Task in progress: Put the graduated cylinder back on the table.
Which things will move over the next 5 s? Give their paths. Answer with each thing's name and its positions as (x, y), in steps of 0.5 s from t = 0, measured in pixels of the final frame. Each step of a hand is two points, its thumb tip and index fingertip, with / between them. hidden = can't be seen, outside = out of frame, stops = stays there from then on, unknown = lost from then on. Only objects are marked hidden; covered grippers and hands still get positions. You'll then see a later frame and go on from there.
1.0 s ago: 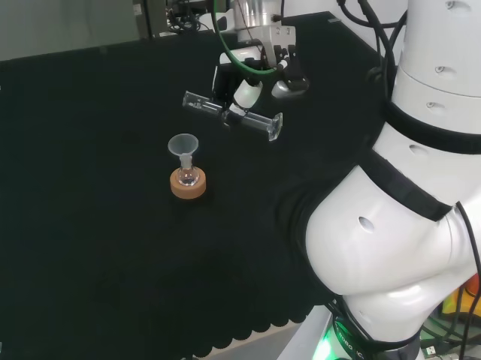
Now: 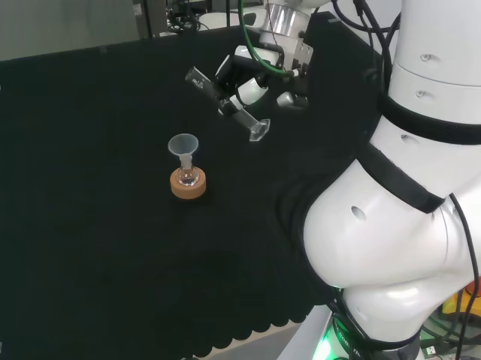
clear glass graduated cylinder: (228, 103) (224, 97) (217, 92) (212, 95) (206, 98) (202, 102) (204, 108) (206, 113) (208, 117) stops
robot hand: (223, 110)/(211, 89) (219, 102)/(208, 81) (214, 97)/(204, 75) (209, 99)/(200, 77) (204, 104)/(196, 81) (200, 108)/(193, 86) (202, 113)/(195, 91) (203, 118)/(197, 95) (205, 122)/(199, 100) (207, 124)/(201, 103) (208, 127)/(203, 106)

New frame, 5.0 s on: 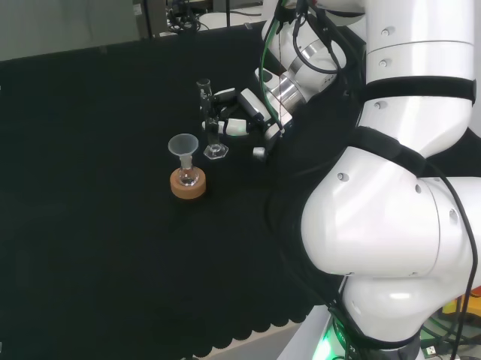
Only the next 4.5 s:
clear glass graduated cylinder: (210, 120) (211, 121) (211, 120) (209, 118) (206, 117) (205, 116) stops
robot hand: (208, 127)/(203, 106) (210, 129)/(204, 106) (211, 127)/(204, 105) (209, 125)/(201, 103) (206, 123)/(198, 101) (204, 120)/(195, 96) (201, 118)/(193, 91) (203, 110)/(196, 79) (212, 94)/(206, 57) (221, 78)/(215, 36)

